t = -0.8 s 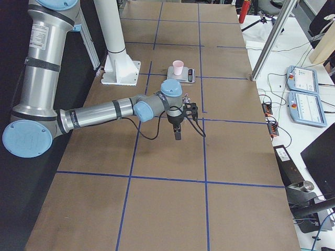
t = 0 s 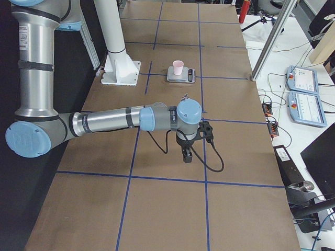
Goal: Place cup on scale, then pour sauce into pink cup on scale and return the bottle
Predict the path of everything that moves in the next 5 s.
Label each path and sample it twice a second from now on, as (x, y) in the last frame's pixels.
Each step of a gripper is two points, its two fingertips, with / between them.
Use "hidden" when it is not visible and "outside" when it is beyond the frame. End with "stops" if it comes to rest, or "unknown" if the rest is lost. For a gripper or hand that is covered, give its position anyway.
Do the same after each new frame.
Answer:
robot's right gripper: (182, 142)/(186, 159) (180, 153)/(182, 171) (177, 160)/(178, 179) stops

